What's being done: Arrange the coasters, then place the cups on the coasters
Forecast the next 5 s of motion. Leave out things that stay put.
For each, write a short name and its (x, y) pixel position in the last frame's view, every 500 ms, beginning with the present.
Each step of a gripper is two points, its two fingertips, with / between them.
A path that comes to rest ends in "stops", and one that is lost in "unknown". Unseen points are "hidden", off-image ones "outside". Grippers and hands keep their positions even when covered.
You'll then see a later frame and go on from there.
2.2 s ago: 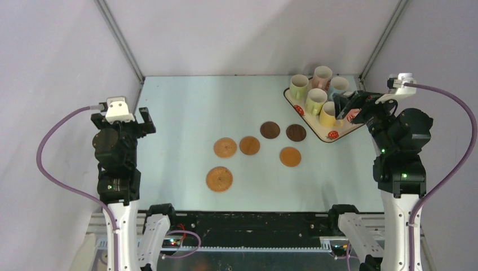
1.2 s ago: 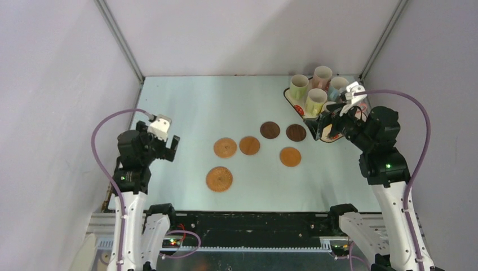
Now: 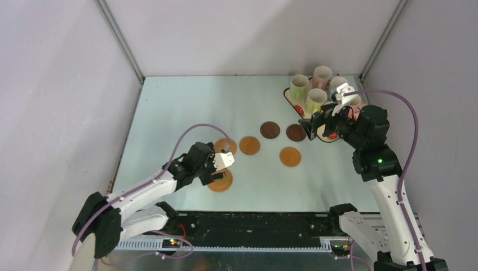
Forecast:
woven tan coaster: (219, 179) (219, 173) (211, 167) (200, 164) (199, 163) (200, 160) (199, 148) (197, 133) stops
left gripper: (211, 144)/(226, 175) (219, 144)/(230, 174) (209, 136)/(224, 163) (194, 127)/(213, 150) (193, 133)/(211, 158) (203, 141)/(215, 166) (207, 128)/(220, 149) (210, 111)/(224, 127) (200, 100)/(217, 110) (190, 104)/(207, 110) (190, 121)/(203, 125)

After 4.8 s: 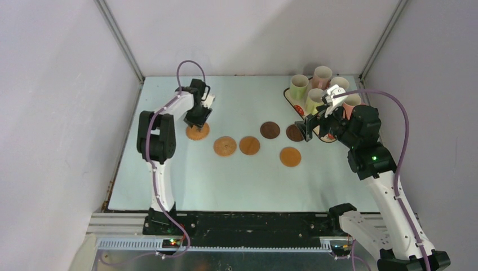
woven tan coaster: (197, 130) (197, 130) (197, 130) (204, 124) (215, 115) (217, 112) (217, 112) (217, 112) (218, 111) stops
left gripper: (189, 122)/(201, 127) (193, 118)/(206, 122) (188, 129)/(210, 132) (196, 127)/(219, 126) (205, 111)/(227, 110) (204, 106)/(225, 103) (205, 108)/(225, 103) (205, 109)/(224, 103) (206, 110)/(225, 103) stops
right gripper: (307, 141)/(294, 122) (307, 141)/(294, 122) (305, 141)/(293, 123) (306, 139)/(294, 121) (301, 136)/(291, 119) (279, 108)/(267, 99) (256, 100)/(246, 94) (239, 108)/(231, 101) (234, 112)/(228, 104) stops

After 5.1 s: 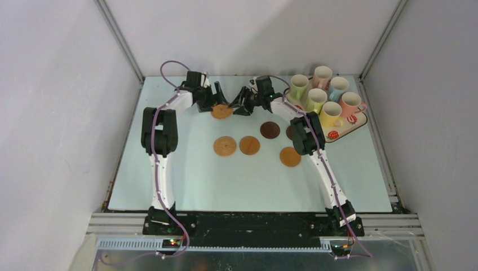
woven tan coaster: (222, 111) (223, 111) (228, 105) (239, 88) hidden (234, 115) (234, 115) (234, 115) (233, 114) (232, 112) hidden
left gripper: (209, 111)/(228, 104) (212, 111)/(229, 104) (201, 97)/(220, 95) (160, 55)/(183, 78) (163, 91)/(181, 116) (155, 100)/(174, 123) (148, 111)/(168, 134) (148, 114)/(168, 136) stops
right gripper: (233, 114)/(228, 107) (229, 113)/(227, 109) (232, 107)/(231, 104) (237, 101)/(237, 97) (222, 125)/(227, 118) (223, 121)/(229, 107) (247, 106)/(240, 88) (241, 117)/(231, 100) (236, 120)/(224, 106) (233, 119)/(219, 105) (229, 121)/(216, 115)

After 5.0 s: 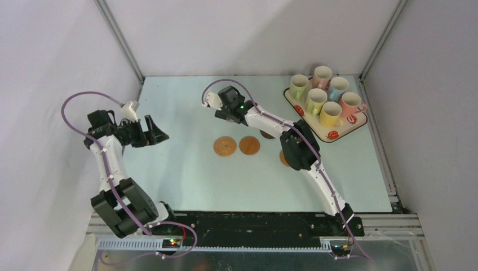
woven tan coaster: (225, 146) (225, 146) (225, 146) (225, 146) (225, 146) (225, 146) (225, 146) (224, 148) (220, 160) (220, 168) (220, 168)
right gripper: (229, 121)/(216, 115) (232, 122)/(220, 115) (230, 123)/(218, 117) (227, 119)/(214, 112) (234, 118)/(218, 110) (260, 140)/(243, 129) (247, 144)/(230, 135) (227, 151)/(208, 145) (226, 159)/(206, 154) (250, 128)/(233, 115) (259, 125)/(243, 111)

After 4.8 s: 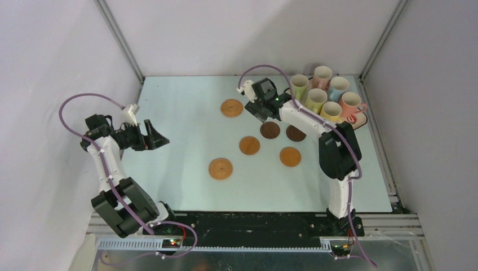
dark brown coaster: (270, 130) (264, 131) (252, 132) (225, 134) (218, 133) (214, 131) stops
dark brown coaster: (296, 133) (296, 133) (296, 133) (296, 133) (296, 133) (296, 133) (296, 133) (296, 133) (296, 133) (288, 134) (275, 135)
right gripper: (262, 121)/(246, 107) (257, 128)/(240, 115) (245, 135)/(229, 122) (220, 140)/(201, 129) (212, 138)/(193, 129) (208, 135)/(190, 127) (211, 137)/(192, 130) (284, 134)/(266, 121) (293, 137)/(276, 124) (285, 139)/(268, 126) (268, 139)/(251, 125)

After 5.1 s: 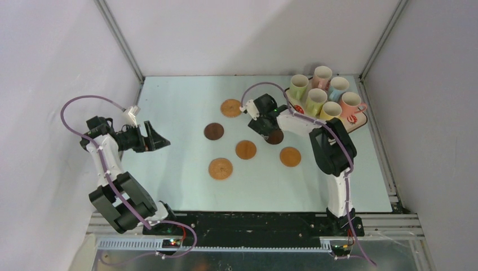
light wooden coaster: (246, 150) (246, 150) (246, 150) (246, 150) (246, 150) (246, 150) (246, 150) (246, 150) (246, 150) (246, 150) (231, 151)
dark brown coaster: (273, 135) (273, 135) (273, 135) (273, 135) (268, 133) (257, 133) (250, 131) (249, 130) hidden hidden hidden
right gripper: (267, 138)/(249, 125) (258, 137)/(241, 123) (279, 138)/(262, 122) (285, 145)/(269, 129) (275, 142)/(259, 130) (265, 141)/(248, 131) (257, 139)/(240, 129) (256, 139)/(238, 129) (254, 143)/(236, 133) (248, 150)/(229, 141) (229, 153)/(210, 146)

